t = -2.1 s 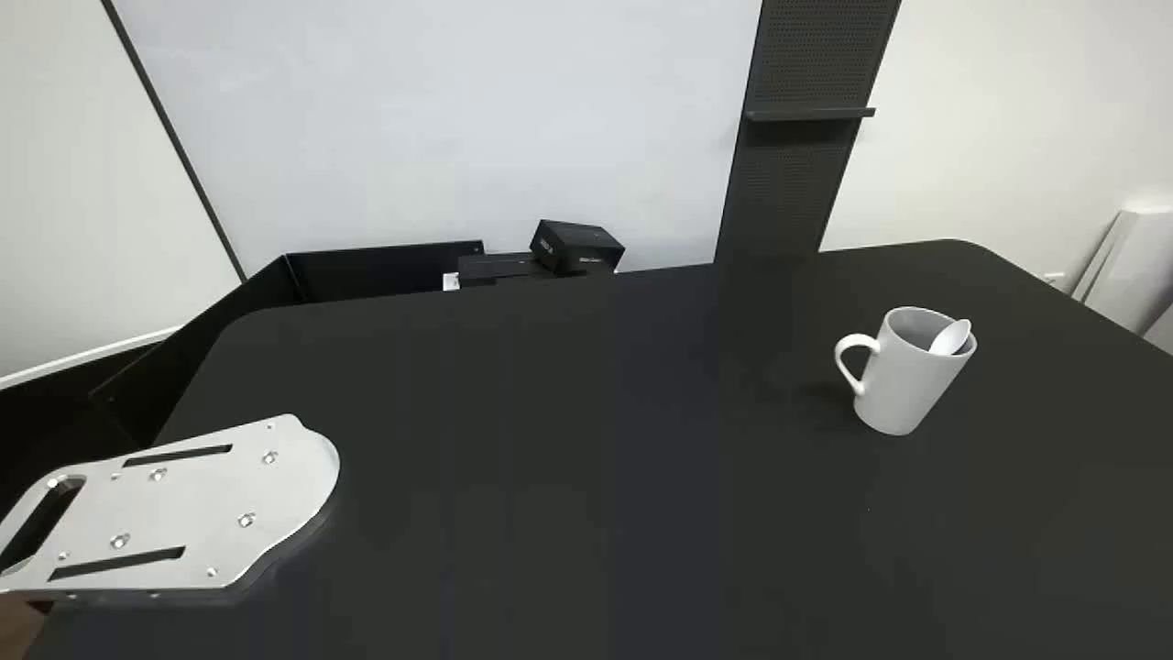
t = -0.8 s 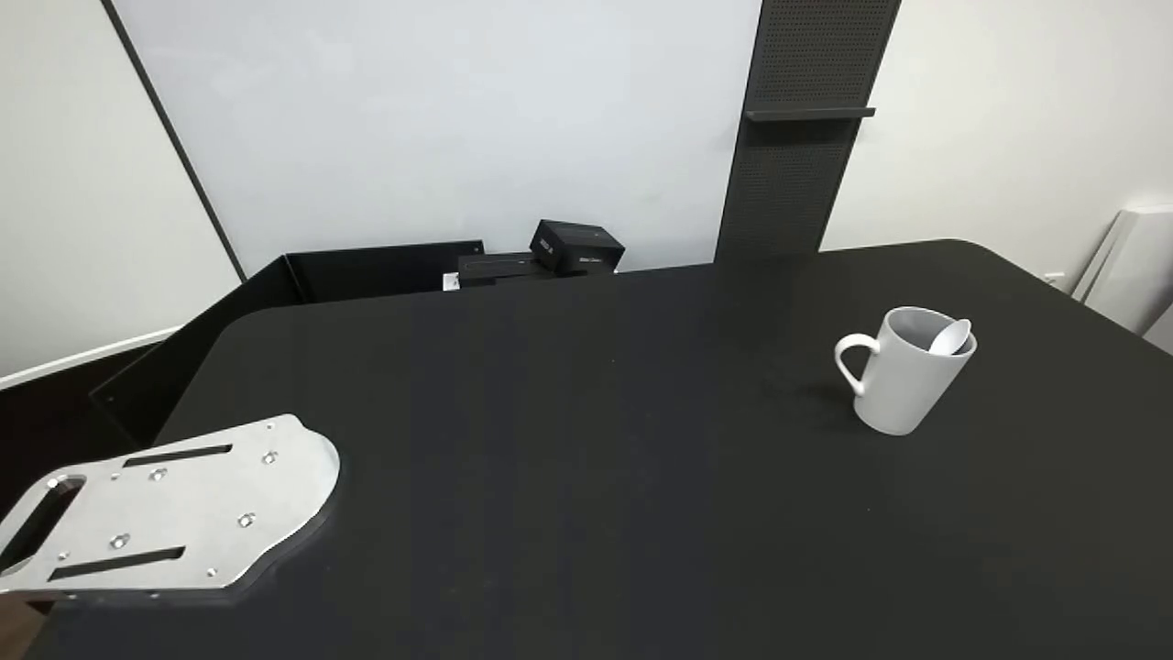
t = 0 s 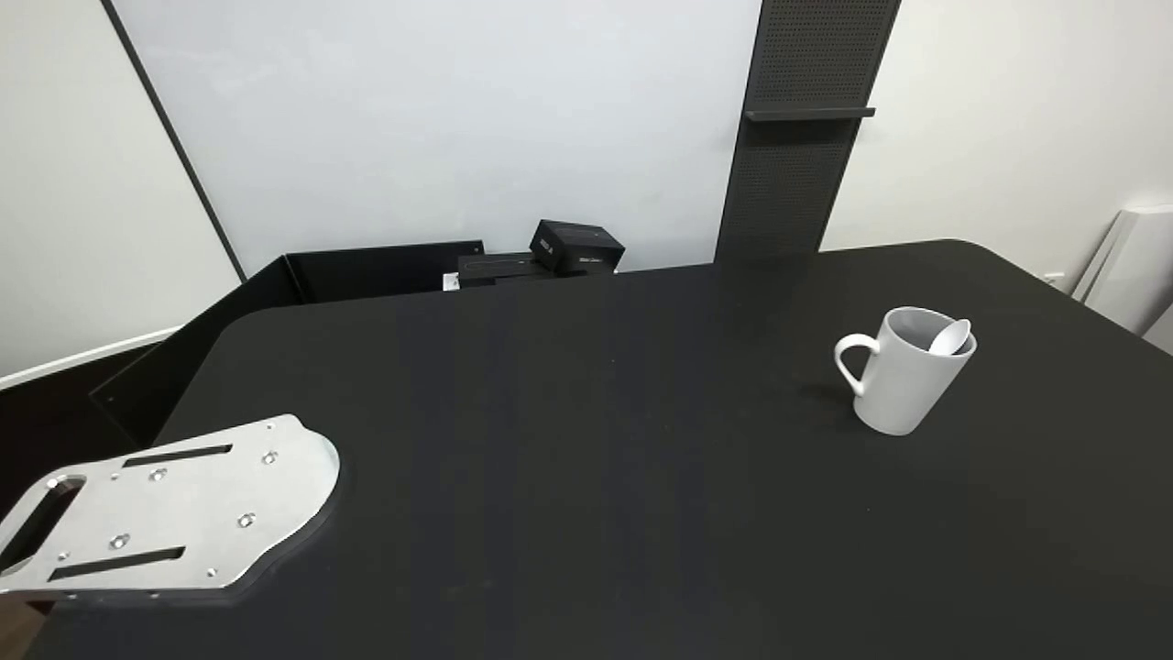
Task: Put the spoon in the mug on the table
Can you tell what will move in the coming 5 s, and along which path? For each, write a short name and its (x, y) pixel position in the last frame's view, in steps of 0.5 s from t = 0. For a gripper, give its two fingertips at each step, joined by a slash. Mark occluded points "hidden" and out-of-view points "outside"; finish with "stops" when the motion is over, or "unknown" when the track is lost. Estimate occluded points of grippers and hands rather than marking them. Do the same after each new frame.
gripper: outside outside outside outside/(1166, 256) outside/(1083, 241) outside/(1067, 240) (1163, 267)/(1053, 247) (1111, 303)/(1009, 281) (1063, 310)/(967, 290) (1045, 303)/(953, 289) (1042, 329)/(950, 316)

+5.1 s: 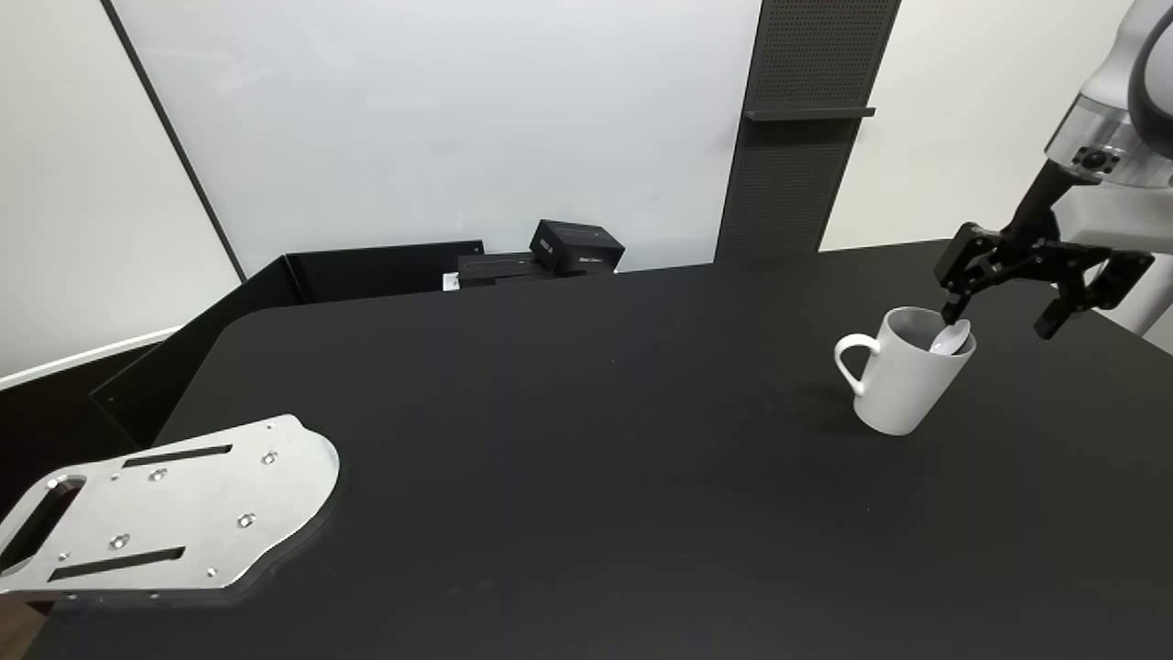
white plastic spoon: (927, 365) (929, 366) (931, 365) (929, 353) (935, 328) (962, 218) (1010, 300) (1060, 395) (1043, 405) (1026, 433) (1007, 454)
gripper: (1038, 331)/(951, 319) (1004, 336)/(964, 332) (982, 330)/(976, 330) (973, 318)/(968, 318) (985, 290)/(981, 290) (1024, 170)/(1019, 171) (1049, 220)/(1044, 220) (1128, 353)/(1122, 352) (1111, 373)/(1106, 372) (1084, 404)/(1081, 403) (1070, 427)/(1066, 426)

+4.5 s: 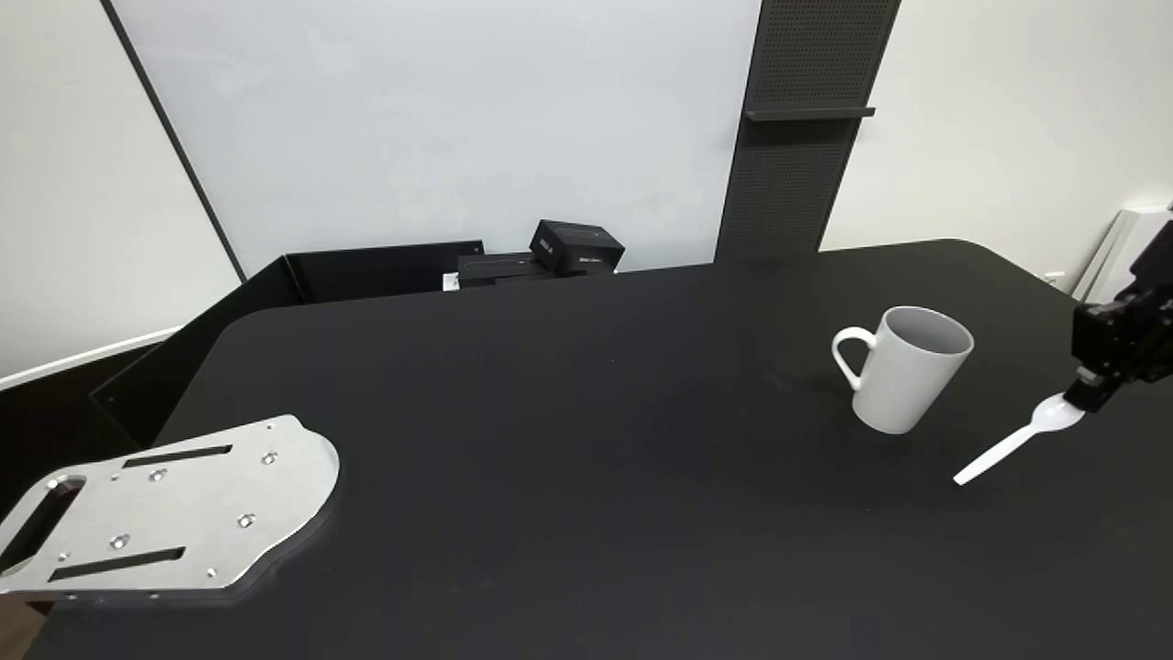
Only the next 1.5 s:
white plastic spoon: (1024, 434) (1005, 455) (996, 465) (995, 466)
gripper: (1083, 406)/(1080, 405) (1069, 427)/(1064, 426) (1075, 378)/(1031, 375) (1090, 292)/(1005, 287)

